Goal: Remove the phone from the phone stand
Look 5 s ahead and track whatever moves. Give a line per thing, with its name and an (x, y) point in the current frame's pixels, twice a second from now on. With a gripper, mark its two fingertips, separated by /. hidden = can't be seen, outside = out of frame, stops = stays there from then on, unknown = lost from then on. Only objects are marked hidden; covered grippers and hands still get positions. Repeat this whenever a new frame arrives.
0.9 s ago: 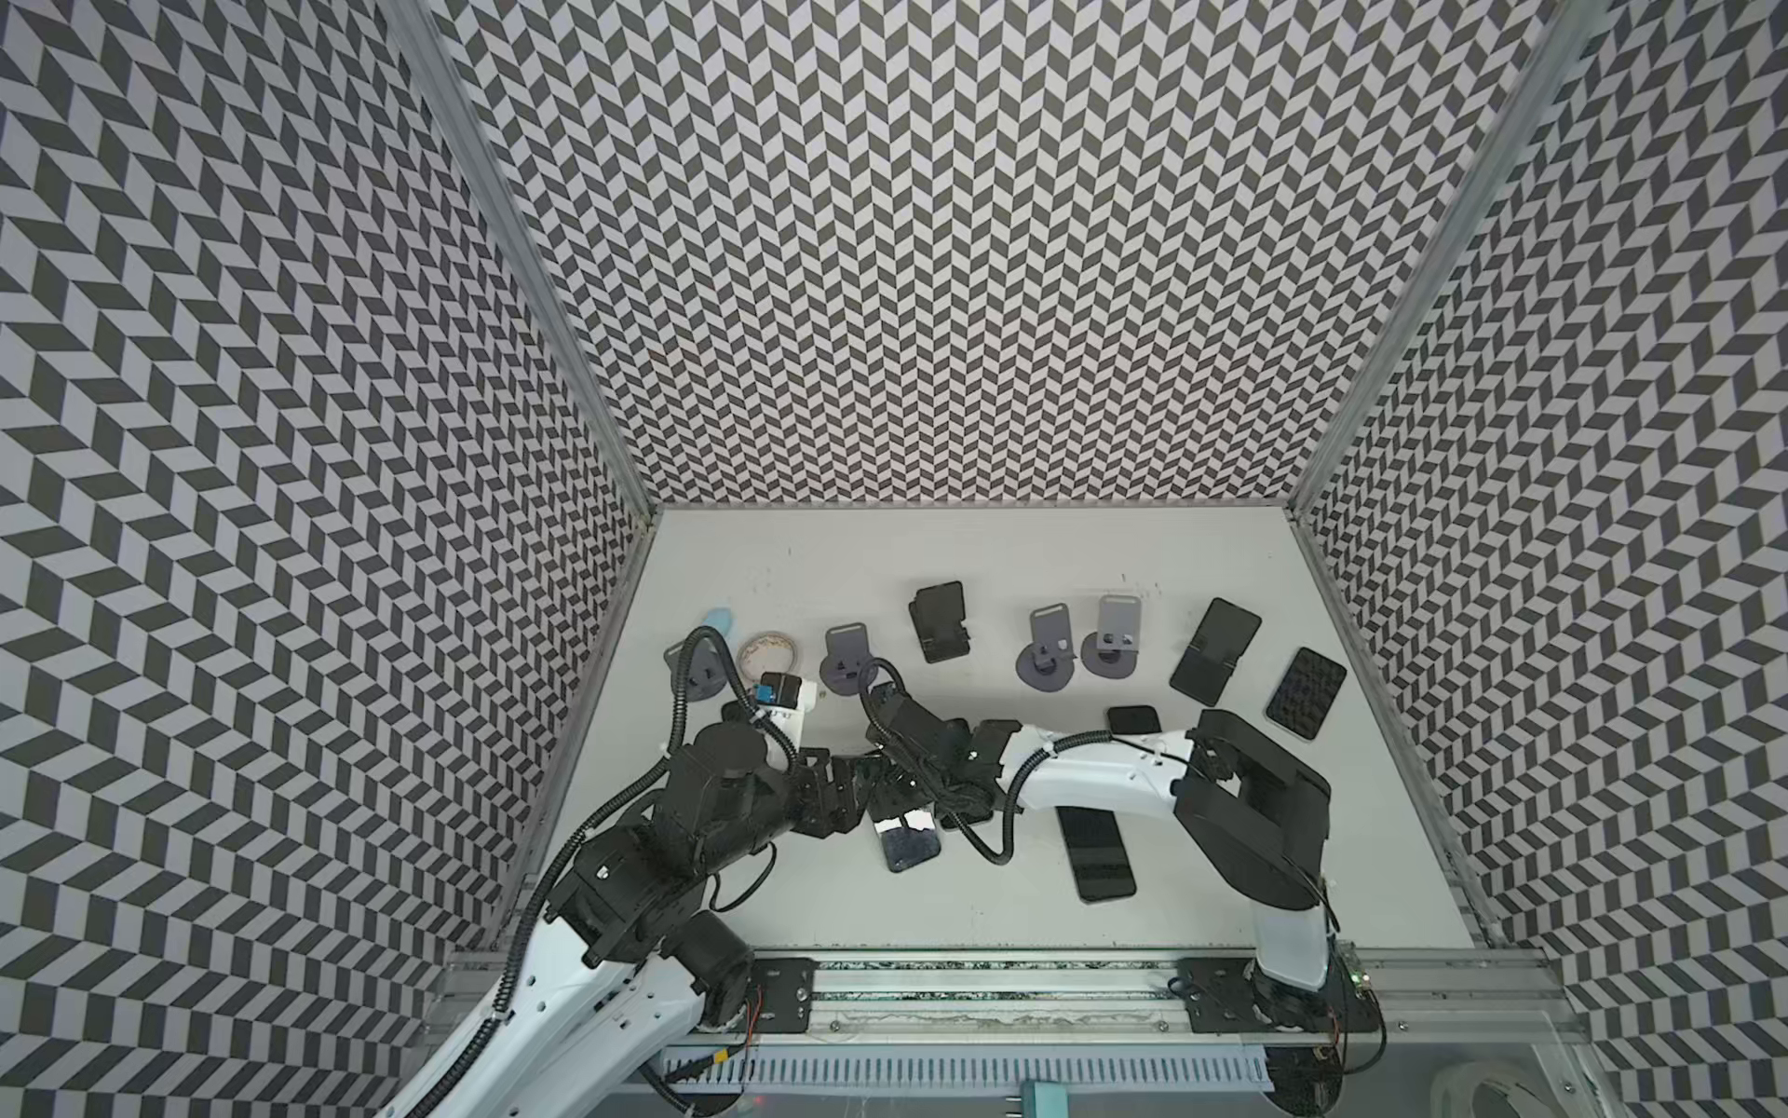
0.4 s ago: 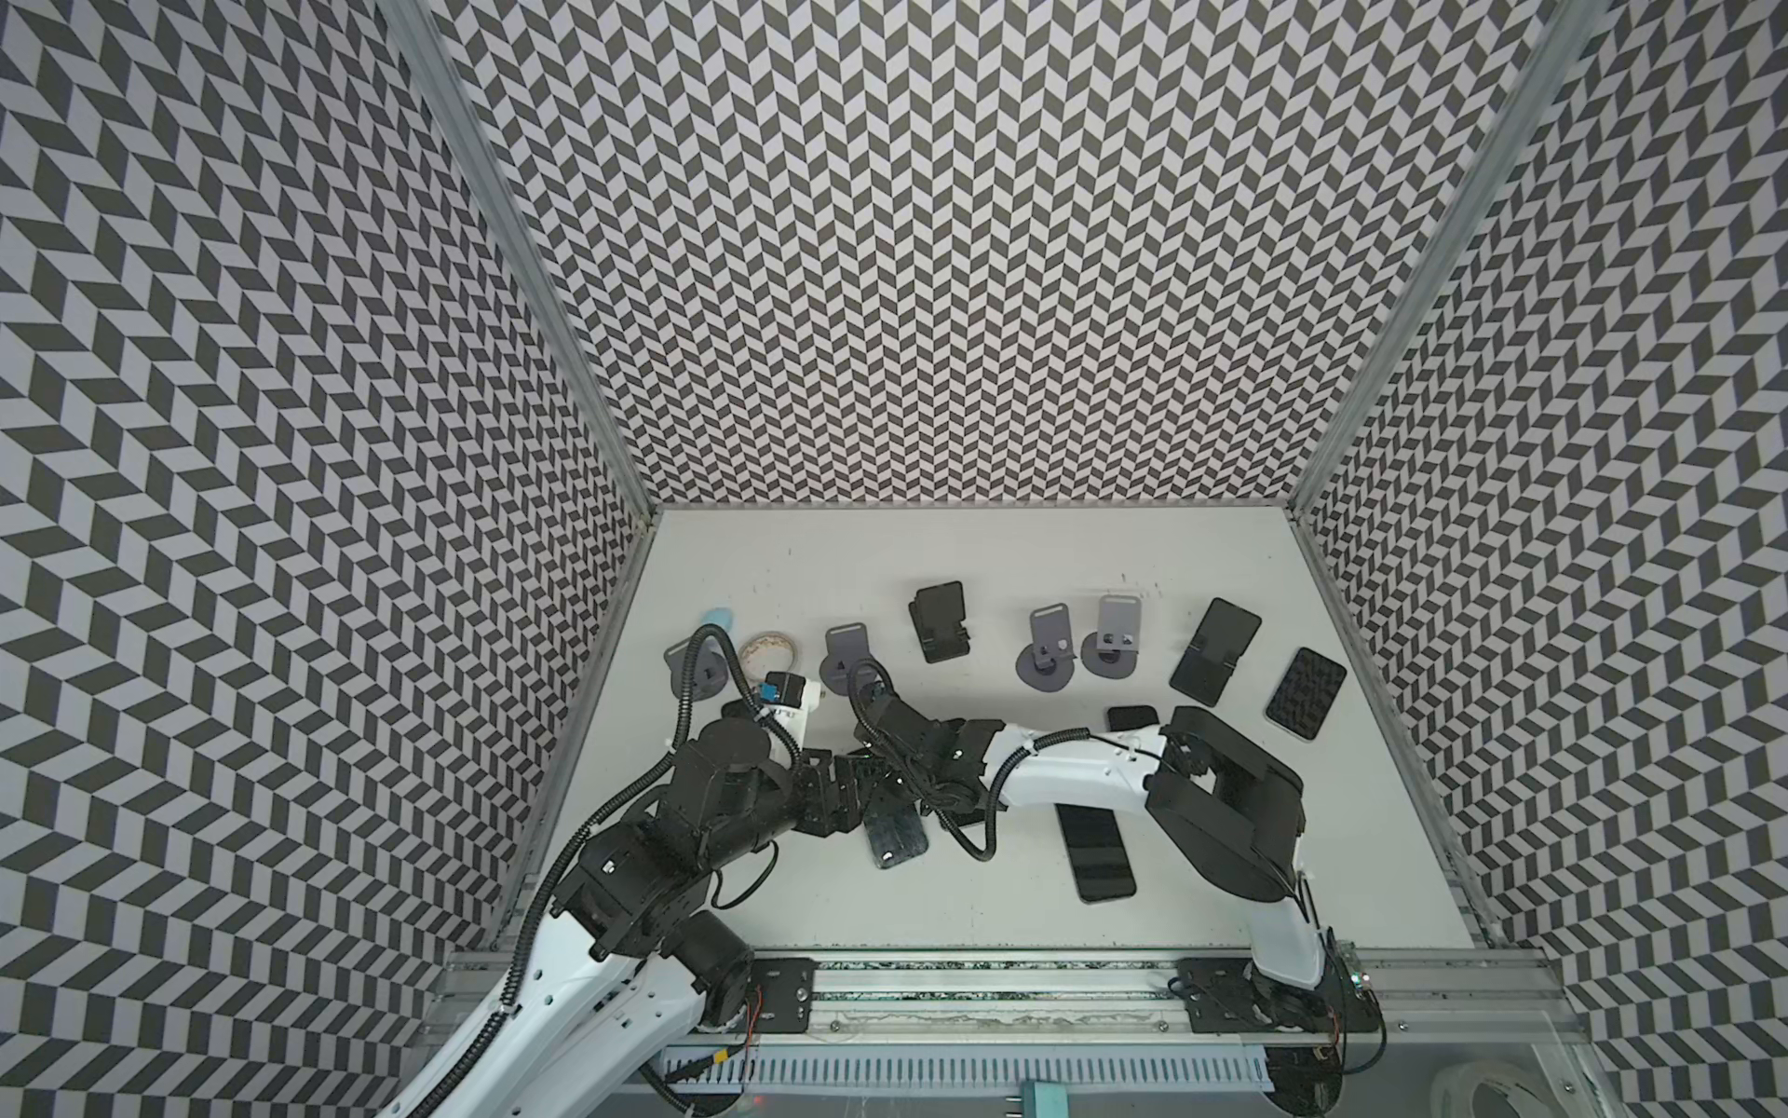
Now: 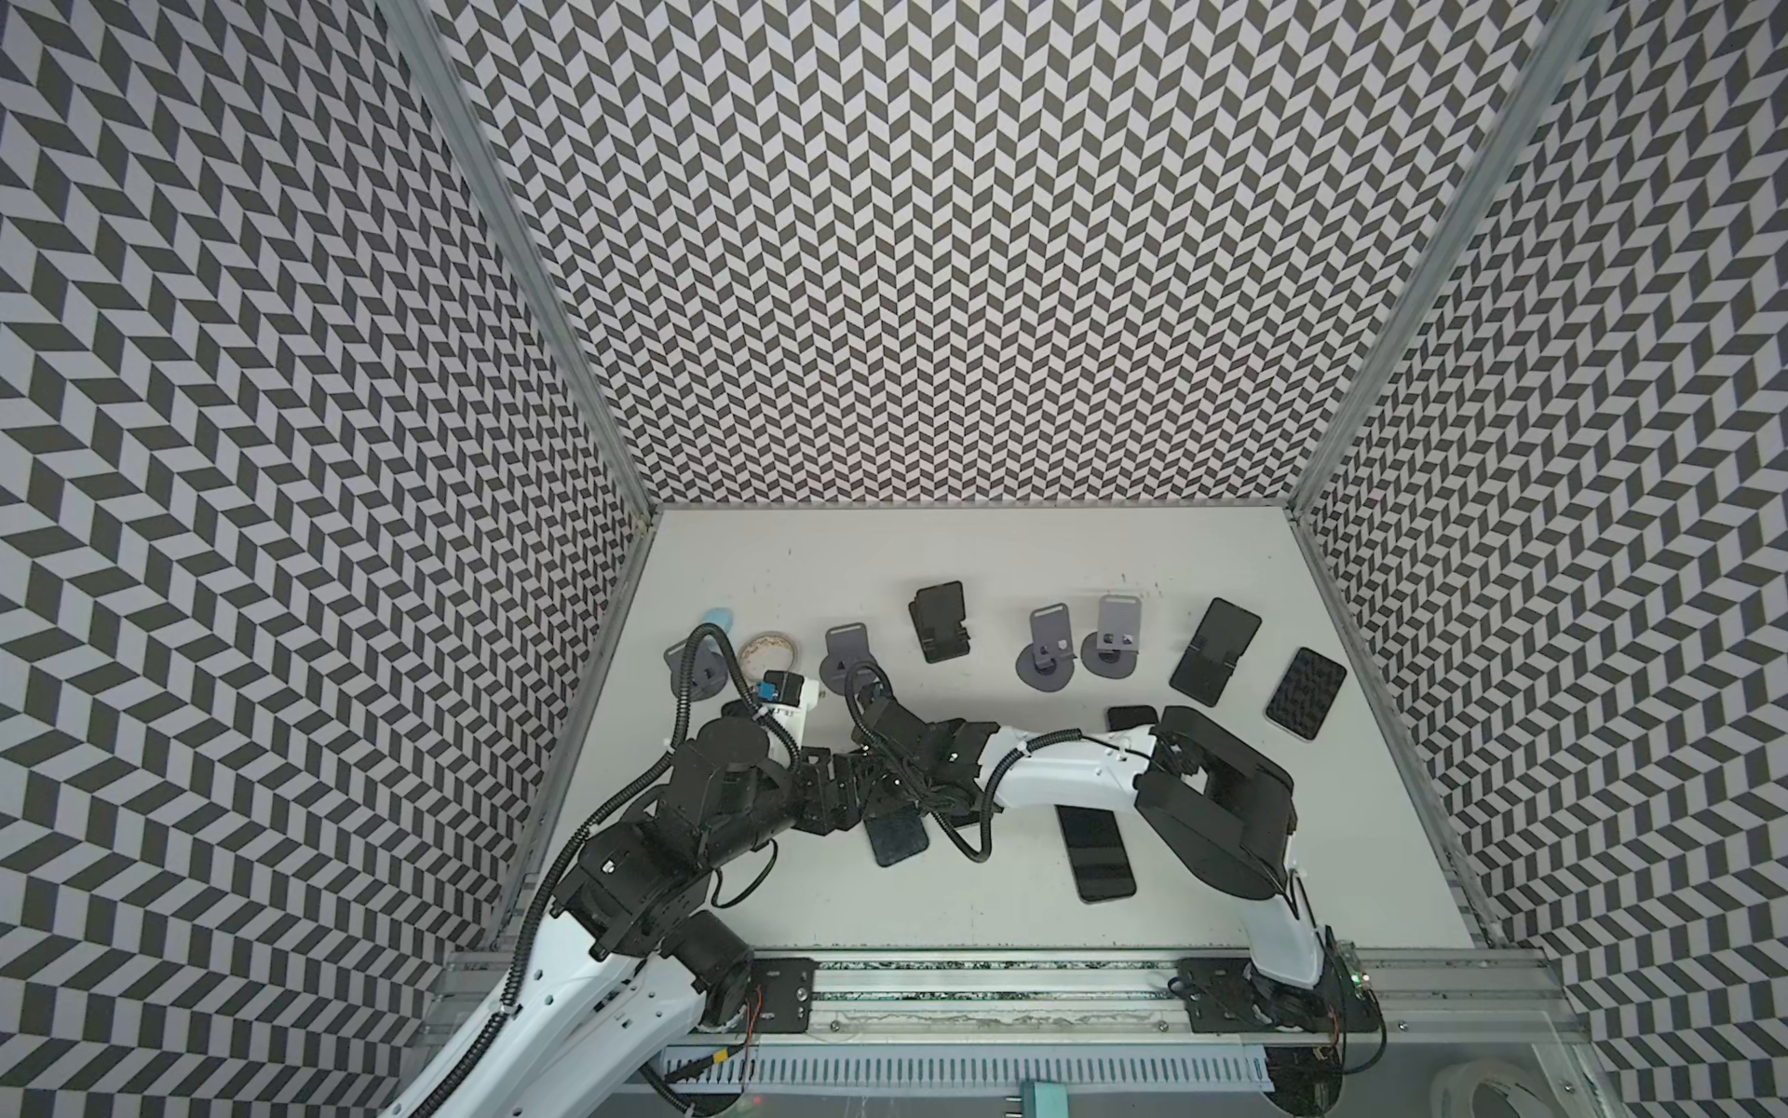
robot's left gripper: (833, 755)/(885, 762) (829, 757)/(882, 763) (828, 761)/(881, 767) (826, 764)/(879, 770) (824, 767)/(877, 773) (823, 768)/(876, 773) (821, 769)/(873, 775) (803, 762)/(857, 766) (800, 750)/(850, 755) (786, 731)/(835, 736) (784, 653)/(835, 652)
robot's right gripper: (846, 788)/(890, 771) (833, 785)/(876, 767) (832, 784)/(877, 766) (831, 783)/(877, 764) (832, 785)/(880, 764) (831, 784)/(880, 762) (828, 783)/(884, 759) (832, 791)/(889, 763) (839, 784)/(898, 755) (856, 767)/(917, 740) (909, 691)/(974, 675)

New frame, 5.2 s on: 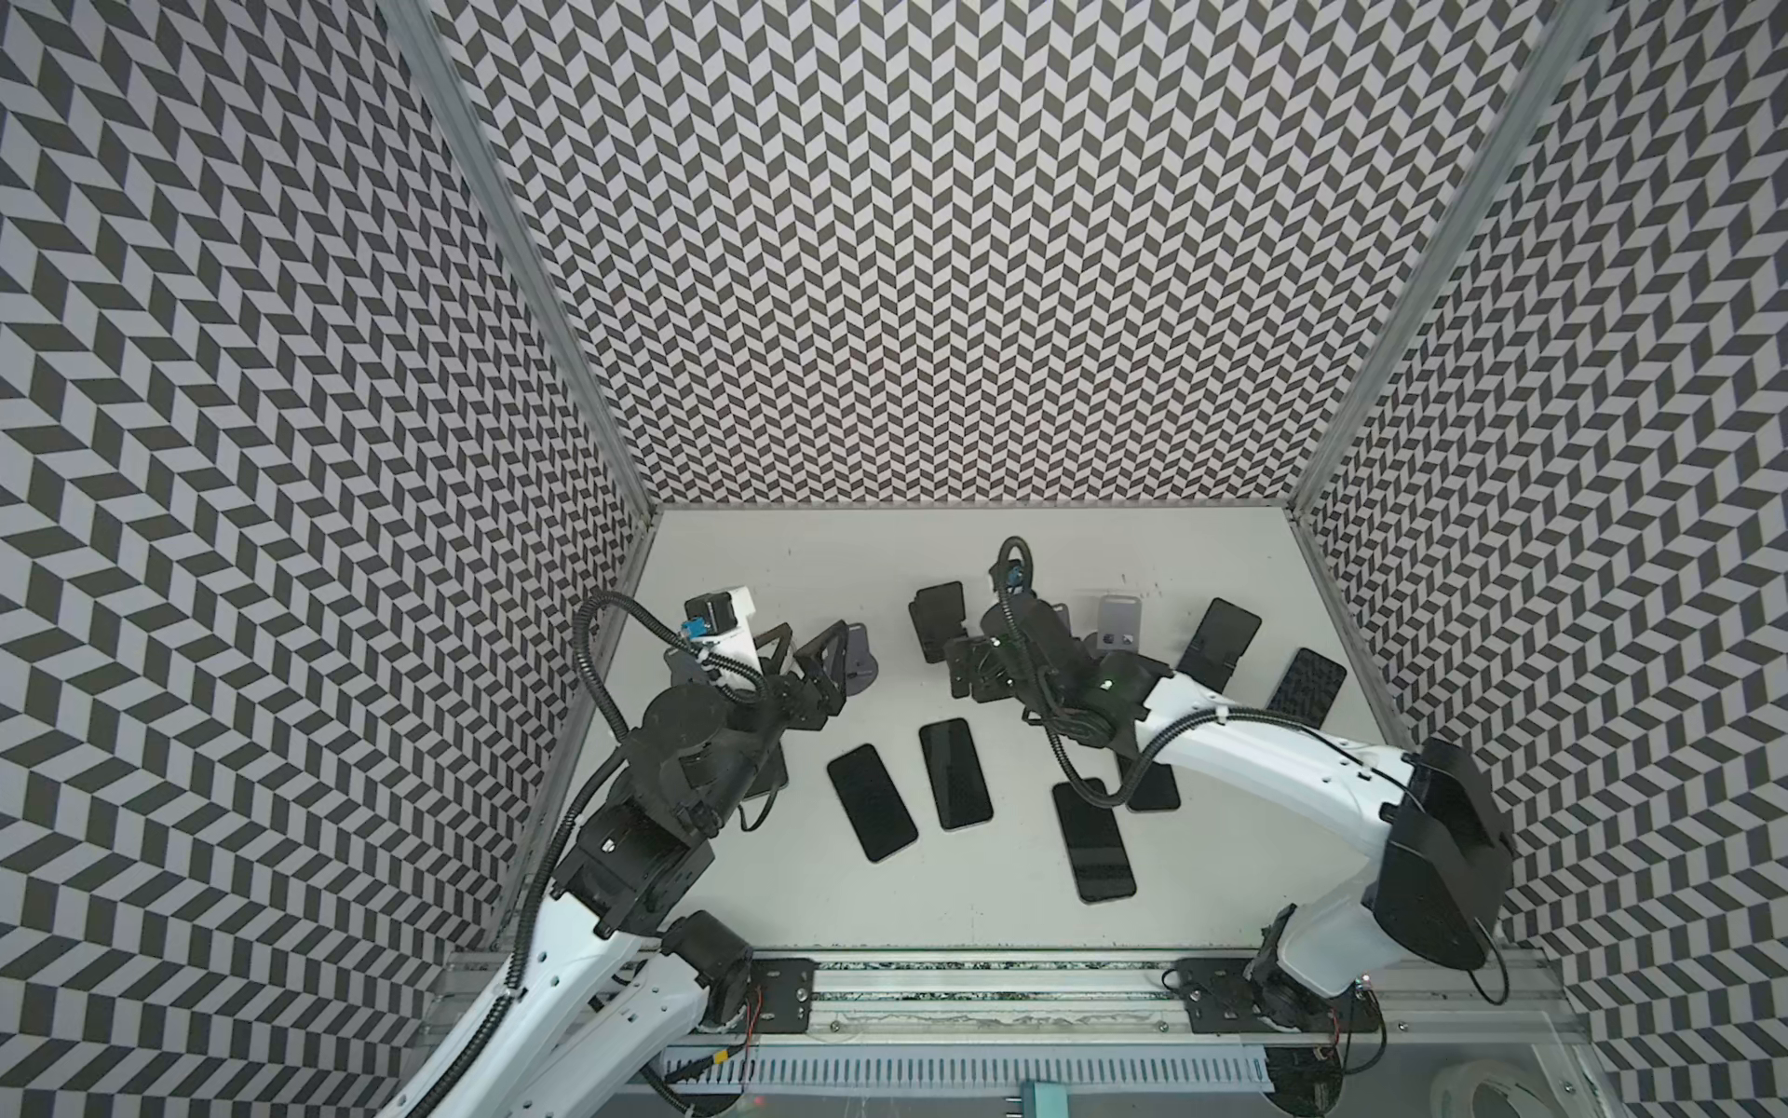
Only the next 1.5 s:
robot's left gripper: (789, 626)/(843, 624) (706, 638)/(782, 625) (686, 668)/(759, 655) (717, 651)/(790, 657)
robot's right gripper: (949, 648)/(1016, 637) (1162, 568)/(1242, 583) (1202, 634)/(1281, 644) (1161, 643)/(1237, 638)

